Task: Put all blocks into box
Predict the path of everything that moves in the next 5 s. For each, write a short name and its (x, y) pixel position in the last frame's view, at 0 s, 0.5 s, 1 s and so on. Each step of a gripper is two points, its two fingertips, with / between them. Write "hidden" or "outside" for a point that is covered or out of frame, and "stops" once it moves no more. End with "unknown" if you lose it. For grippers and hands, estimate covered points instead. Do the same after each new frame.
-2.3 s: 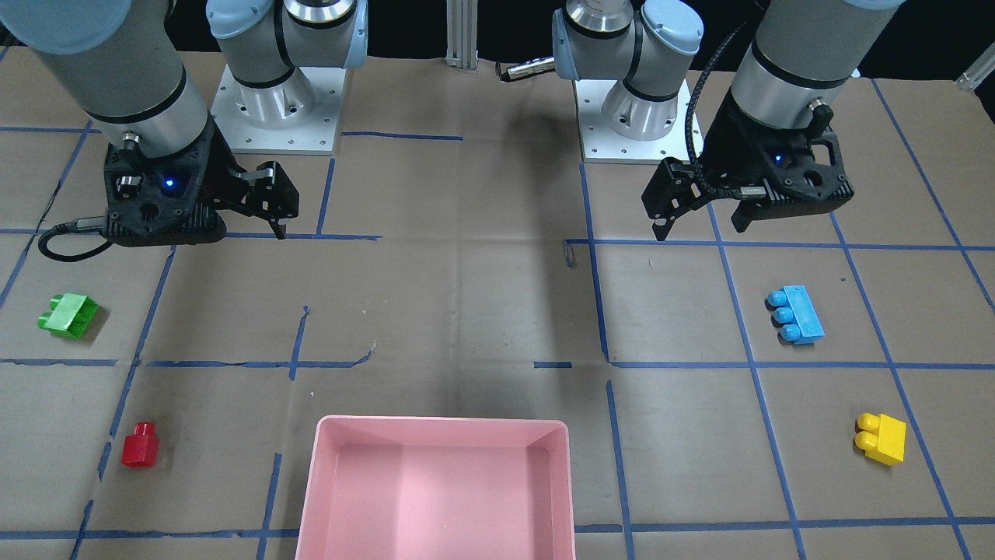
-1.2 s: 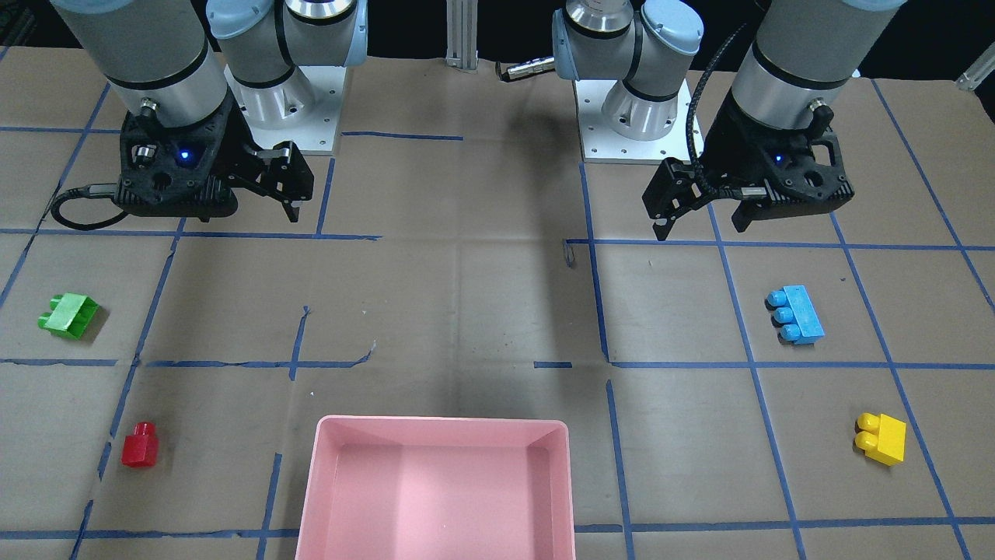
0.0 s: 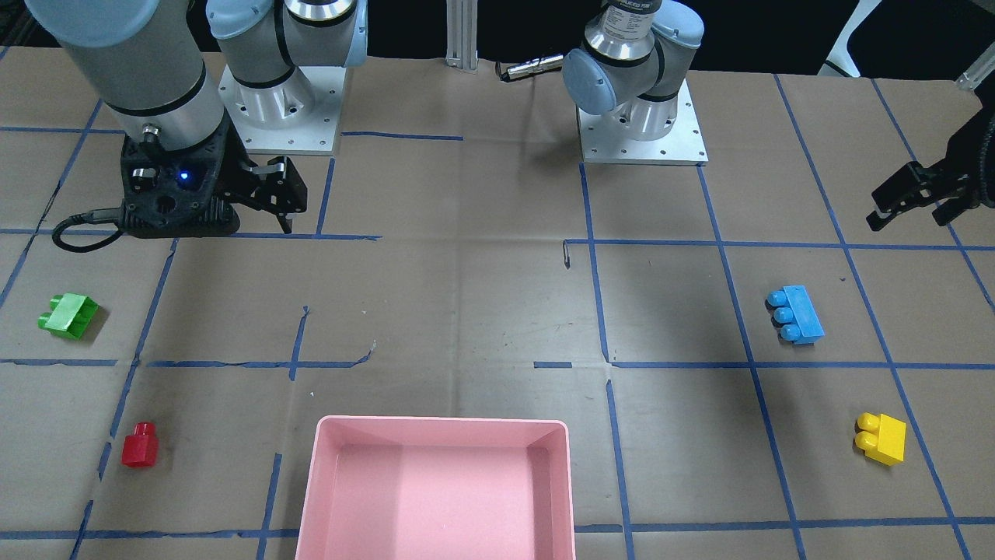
green block: (68, 316) (68, 316) (68, 316) (68, 316) (68, 316) (68, 316) (68, 316) (68, 316) (66, 317) (64, 317) (34, 316)
blue block: (794, 314) (794, 314) (794, 314) (794, 314) (795, 314) (797, 313) (798, 313) (812, 318) (843, 330) (873, 342) (699, 393)
robot's left gripper: (929, 222)/(868, 227) (909, 233)/(856, 238) (868, 272)/(820, 280) (844, 319)/(796, 328) (824, 326)/(776, 332) (821, 326)/(776, 330) (812, 325)/(779, 328) (821, 324)/(790, 327) (901, 309)/(866, 311) (886, 360)/(842, 362) (683, 406)/(633, 410)
robot's right gripper: (285, 229)/(204, 231) (184, 239)/(103, 243) (84, 266)/(4, 267) (92, 293)/(25, 289) (82, 311)/(21, 304) (86, 317)/(28, 311) (90, 310)/(35, 304) (88, 312)/(34, 305) (83, 316)/(33, 309) (79, 317)/(43, 313) (54, 322)/(15, 317)

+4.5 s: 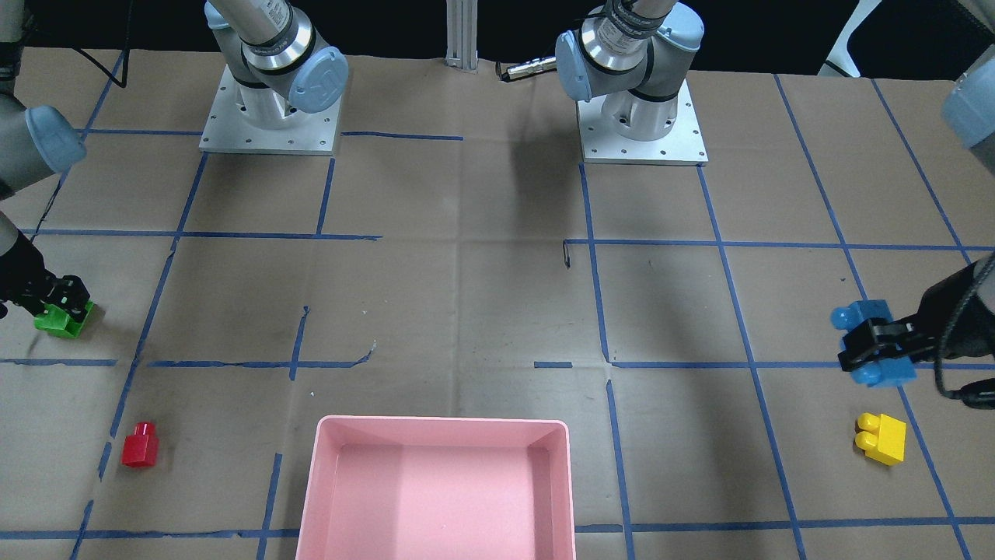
green block: (64, 317) (34, 316) (4, 314) hidden hidden hidden (330, 490) (372, 519) (412, 546) stops
blue block: (874, 342) (698, 393) (522, 444) (505, 495) (504, 515) (506, 510) stops
robot's left gripper: (885, 361)/(841, 362) (681, 406)/(631, 410) (544, 456)/(494, 460) (529, 511)/(480, 515) (559, 498)/(484, 505) (715, 417)/(635, 427) (859, 377)/(781, 378) (965, 383)/(891, 373) outside/(929, 382) (969, 437)/(908, 409) (925, 449)/(871, 423)
robot's right gripper: (79, 317)/(43, 313) (54, 322)/(15, 317) outside outside (55, 381)/outside (248, 413)/(187, 439) (379, 500)/(325, 536) (410, 514)/(360, 552) (414, 497)/(339, 554) (333, 474)/(250, 520) (213, 416)/(125, 433)

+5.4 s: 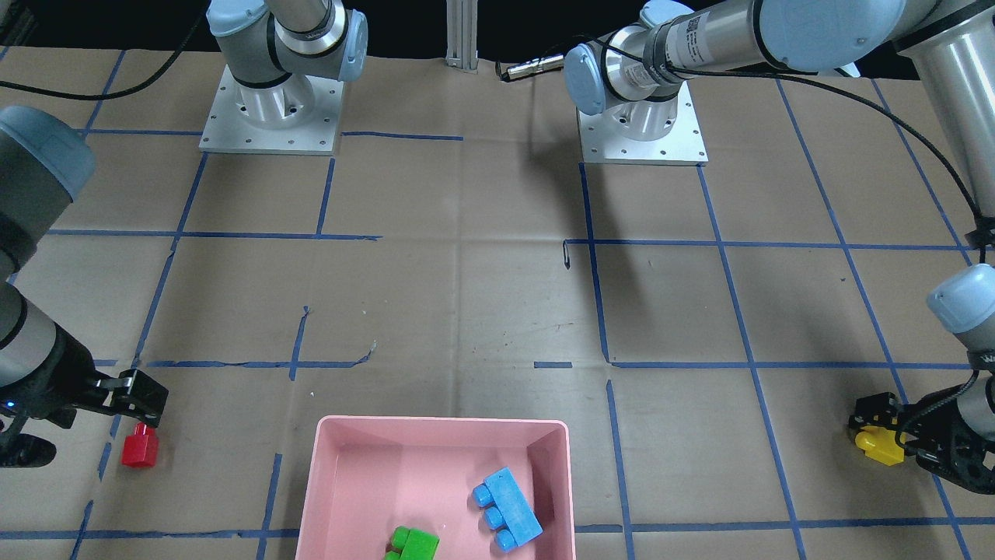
yellow block: (880, 440) (886, 444) (843, 453) (770, 465) (697, 477) (596, 508) (526, 540) (530, 553) stops
red block: (140, 445) (140, 445) (140, 445) (140, 445) (140, 445) (137, 445) (112, 441) (64, 432) (144, 462) (273, 508) (346, 532)
robot's left gripper: (902, 447)/(852, 423) (892, 443)/(856, 425) (932, 438)/(893, 421) (947, 440)/(899, 424) (790, 464)/(741, 462) (589, 480)/(542, 491) (531, 527)/(486, 540) (557, 503)/(488, 522) (641, 403)/(565, 412) (698, 277)/(624, 277) (706, 226)/(633, 224)
robot's right gripper: (158, 420)/(79, 420) (146, 445)/(76, 438) (161, 445)/(96, 438) (168, 437)/(107, 432) (165, 440)/(111, 436) (154, 440)/(129, 437) (139, 438)/(114, 436) (90, 429)/(61, 426) (141, 425)/(105, 429) (280, 495)/(245, 509) (359, 526)/(327, 544)

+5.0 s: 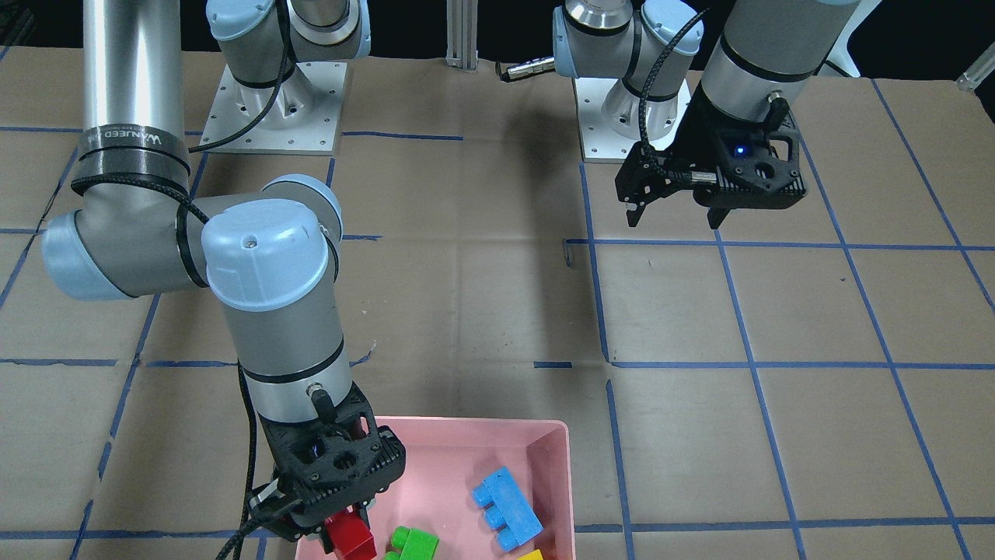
red block: (350, 534) (363, 544) (373, 552) stops
robot's left gripper: (708, 226)/(635, 224) (731, 227)/(657, 226) (727, 224)/(654, 224) stops
robot's right gripper: (360, 526)/(328, 544) (377, 525)/(314, 558) (369, 494)/(279, 539) (339, 380)/(249, 407) (299, 258)/(209, 260) (279, 205)/(194, 199) (281, 200)/(196, 194) (280, 202)/(195, 195) (280, 201)/(195, 195) (281, 201)/(196, 194) (306, 199)/(224, 197)

